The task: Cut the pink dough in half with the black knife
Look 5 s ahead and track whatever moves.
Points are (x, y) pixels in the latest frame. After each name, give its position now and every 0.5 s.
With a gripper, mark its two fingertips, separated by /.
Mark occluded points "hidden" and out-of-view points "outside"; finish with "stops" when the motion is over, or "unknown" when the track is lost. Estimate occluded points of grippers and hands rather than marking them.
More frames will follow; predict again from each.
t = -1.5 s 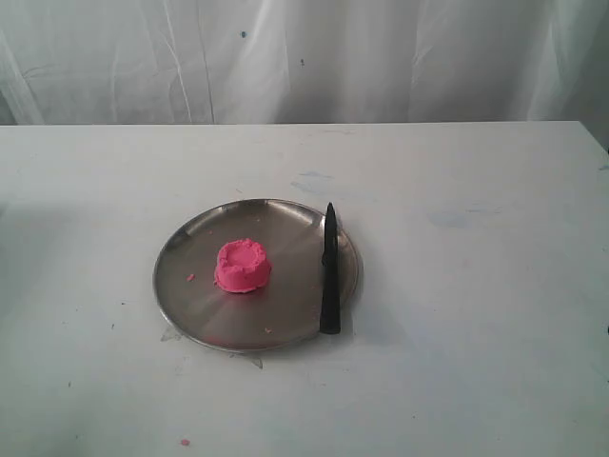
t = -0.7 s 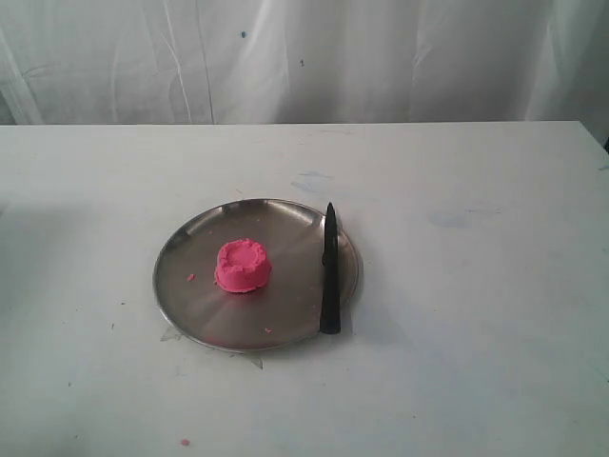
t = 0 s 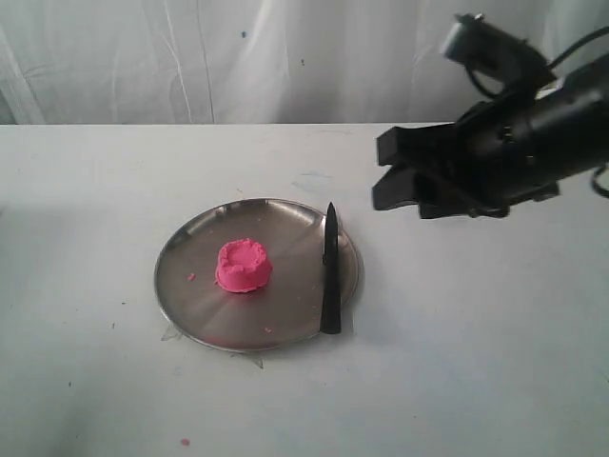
black knife: (330, 269) (330, 269) (330, 269) (330, 269) (323, 271) (321, 272) (320, 272) (317, 273) (323, 258) (348, 222) (317, 233)
round metal plate: (256, 274) (256, 274) (256, 274) (256, 274) (256, 274) (256, 274) (257, 275) (260, 275) (263, 277) (269, 280) (269, 280)
pink dough half: (243, 273) (243, 273) (243, 273) (243, 273) (243, 273) (243, 273) (244, 274) (246, 274) (249, 276) (255, 280) (255, 280)
pink dough half: (243, 258) (243, 258) (243, 258) (243, 258) (243, 258) (243, 258) (244, 258) (246, 259) (249, 260) (255, 264) (255, 264)
right gripper: (375, 206)/(373, 191) (364, 235)/(349, 224) (353, 264)/(324, 257) (345, 276)/(310, 273) (333, 298)/(298, 296) (329, 305)/(292, 302) (327, 309)/(293, 304) (325, 310)/(303, 307) (341, 291)/(327, 294) (377, 249)/(364, 259) (350, 253)/(343, 266)

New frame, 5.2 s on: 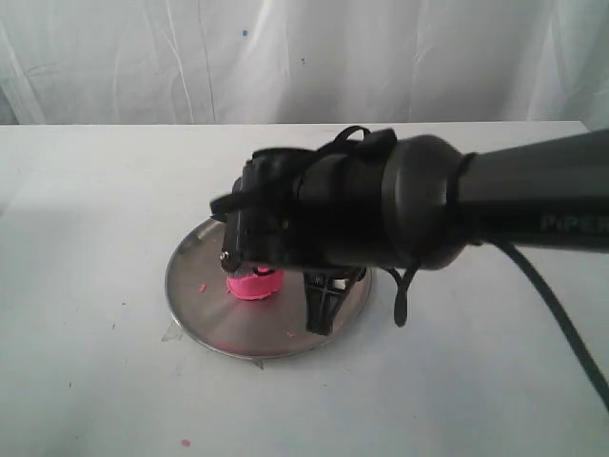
black knife: (304, 237) (297, 245) (290, 253) (294, 259) (298, 265) (303, 270) (303, 273) (303, 275) (302, 278) (304, 282) (305, 285)
right gripper: (339, 255)/(334, 268) (335, 255)/(332, 268) (331, 254)/(329, 267) (333, 259)/(332, 271) (336, 263)/(334, 275) (338, 268)/(337, 280) (338, 270)/(337, 282) (338, 272)/(337, 285) (338, 276)/(337, 288) (341, 282)/(339, 294) (344, 286)/(341, 299)

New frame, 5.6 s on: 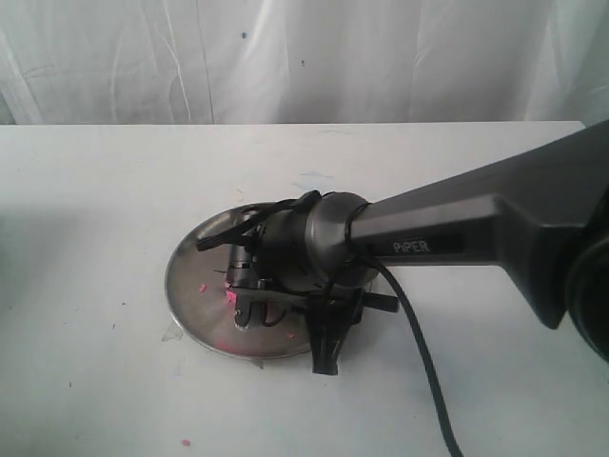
black knife: (306, 288) (302, 291) (295, 295) (296, 296) (301, 294) (302, 294) (302, 294) (302, 294) (303, 295) (305, 295) (316, 298)
round metal plate: (269, 280) (266, 285) (266, 285) (269, 285) (273, 285) (274, 286) (274, 286) (274, 286) (275, 286) (276, 286) (285, 289)
pink dough half: (254, 290) (249, 298) (248, 297) (249, 298) (253, 297) (254, 297) (254, 297) (254, 297) (255, 298) (256, 298) (265, 301)
pink dough half: (255, 268) (251, 274) (249, 275) (251, 275) (255, 275) (256, 275) (256, 275) (256, 275) (256, 275) (258, 276) (267, 278)
left gripper: outside outside outside outside outside (114, 287)/(117, 274) (189, 258)/(193, 249) (206, 272)/(210, 264) (213, 281)/(216, 272) (213, 285)/(217, 277) (223, 275)/(227, 266)
right gripper: (348, 290)/(344, 304) (347, 294)/(343, 307) (342, 300)/(337, 313) (343, 301)/(338, 314) (347, 300)/(342, 313) (347, 300)/(343, 313) (347, 300)/(343, 313) (347, 300)/(343, 313) (348, 299)/(344, 313) (351, 299)/(346, 312) (364, 303)/(359, 316)

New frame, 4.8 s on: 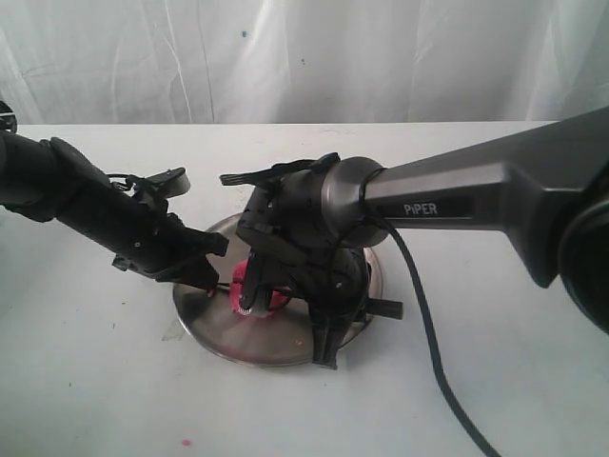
black knife: (307, 295) (330, 303) (328, 304) (325, 306) (324, 308) (326, 312) (340, 303) (352, 291) (344, 292) (334, 294) (327, 273)
round metal plate: (278, 287) (297, 293) (297, 294) (298, 295) (299, 296) (301, 297) (304, 298) stops
pink dough half: (258, 299) (275, 304) (273, 307) (271, 310) (271, 313) (269, 320) (266, 325) stops
pink dough half: (260, 276) (279, 281) (278, 283) (277, 285) (278, 288) (281, 290) (292, 283) (308, 273) stops
left gripper: (214, 288)/(218, 279) (236, 255)/(240, 247) (236, 255)/(239, 247) (235, 255)/(239, 247) (235, 255)/(239, 247) (235, 255)/(239, 247) (235, 255)/(239, 247) (230, 236)/(234, 227) (206, 182)/(210, 171) (124, 135)/(127, 113) (16, 200)/(27, 152)
right gripper: (354, 299)/(349, 312) (379, 308)/(375, 323) (377, 310)/(373, 325) (376, 312)/(372, 328) (375, 316)/(371, 332) (378, 318)/(374, 335) (390, 309)/(386, 326) (400, 302)/(395, 318) (393, 308)/(386, 324) (382, 314)/(374, 330) (370, 301)/(360, 316)

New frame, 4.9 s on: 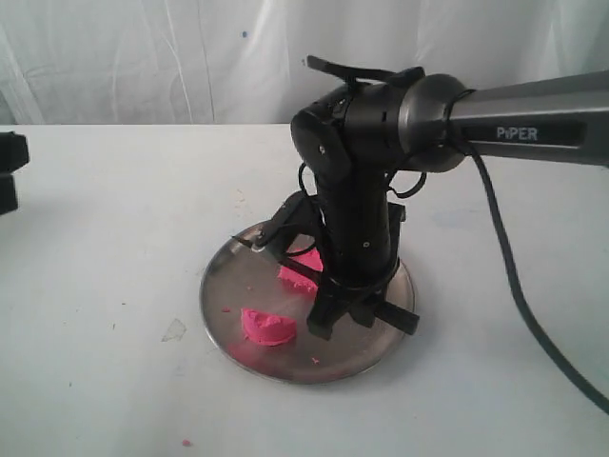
black knife: (324, 280) (339, 247) (345, 240) (344, 249) (344, 259) (349, 268) (353, 278) (354, 285) (349, 288) stops
right gripper: (371, 304)/(363, 321) (364, 288)/(349, 297) (359, 287)/(340, 291) (353, 296)/(335, 296) (350, 303)/(332, 301) (353, 305)/(337, 302) (356, 307)/(342, 302) (361, 295)/(350, 288) (369, 260)/(363, 249) (441, 192)/(440, 170) (515, 152)/(519, 122)

